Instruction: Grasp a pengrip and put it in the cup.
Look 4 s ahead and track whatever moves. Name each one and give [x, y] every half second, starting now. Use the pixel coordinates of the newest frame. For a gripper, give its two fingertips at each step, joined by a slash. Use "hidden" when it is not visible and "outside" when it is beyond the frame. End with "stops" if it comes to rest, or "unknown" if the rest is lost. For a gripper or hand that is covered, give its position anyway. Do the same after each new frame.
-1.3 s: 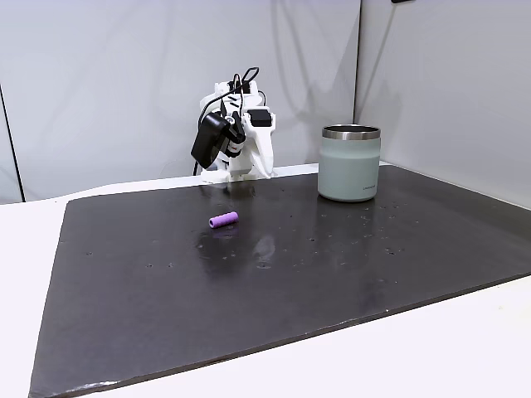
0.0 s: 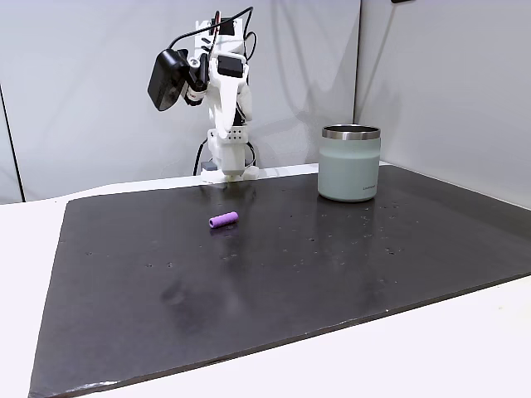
purple pen grip: [223, 220] [223, 220] [223, 220] [222, 220] [221, 221] [265, 159] hidden hidden hidden
white robot gripper: [224, 138]/[222, 139] [222, 168]/[211, 172] [224, 211]/[212, 208] [219, 218]/[211, 215] [215, 225]/[210, 222] [259, 162]/[253, 160] [298, 127]/[287, 129] [334, 111]/[315, 118] [371, 95]/[344, 108]

